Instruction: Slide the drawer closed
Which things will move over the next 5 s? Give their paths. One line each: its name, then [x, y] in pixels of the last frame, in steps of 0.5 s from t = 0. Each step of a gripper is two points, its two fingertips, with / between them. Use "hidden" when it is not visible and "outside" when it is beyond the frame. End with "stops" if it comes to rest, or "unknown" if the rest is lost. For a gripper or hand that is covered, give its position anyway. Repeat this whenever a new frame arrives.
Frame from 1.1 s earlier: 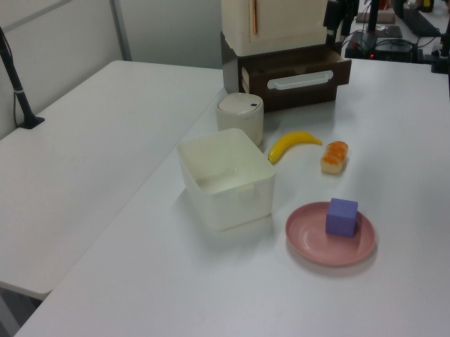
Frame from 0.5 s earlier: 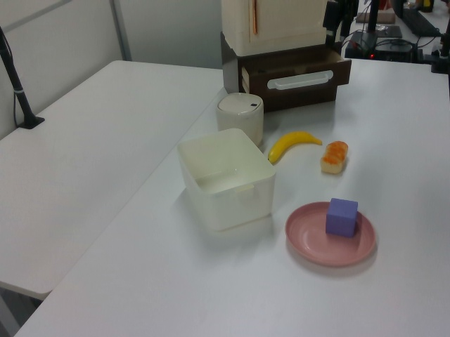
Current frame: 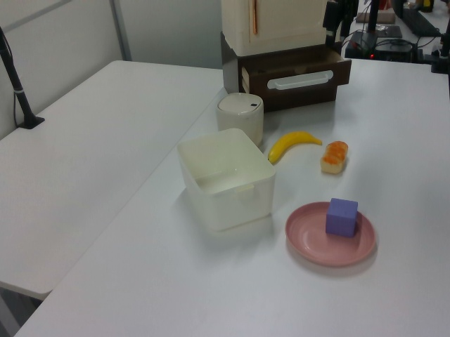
dark brown drawer with white handle: [295, 72] [295, 72] [295, 72] [295, 72] [295, 72] [295, 72] [295, 71] [291, 67] [288, 61] stops
gripper: [344, 37]/[330, 45] [346, 39]/[333, 47] [346, 39]/[333, 48] [349, 38]/[335, 46] [346, 76]/[343, 78] [334, 91]/[334, 91] [321, 109]/[321, 109] [315, 98]/[315, 98] [312, 87]/[312, 87] [311, 85]/[311, 85] [307, 89]/[307, 89]

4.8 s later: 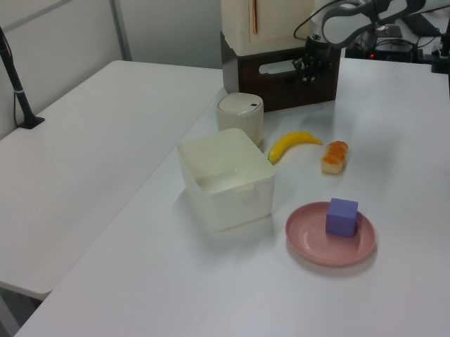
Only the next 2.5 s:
gripper: [306, 86]/[306, 86] [324, 83]/[323, 83] [338, 47]/[337, 48] [354, 29]/[349, 39] [354, 25]/[352, 37] [350, 22]/[341, 34]

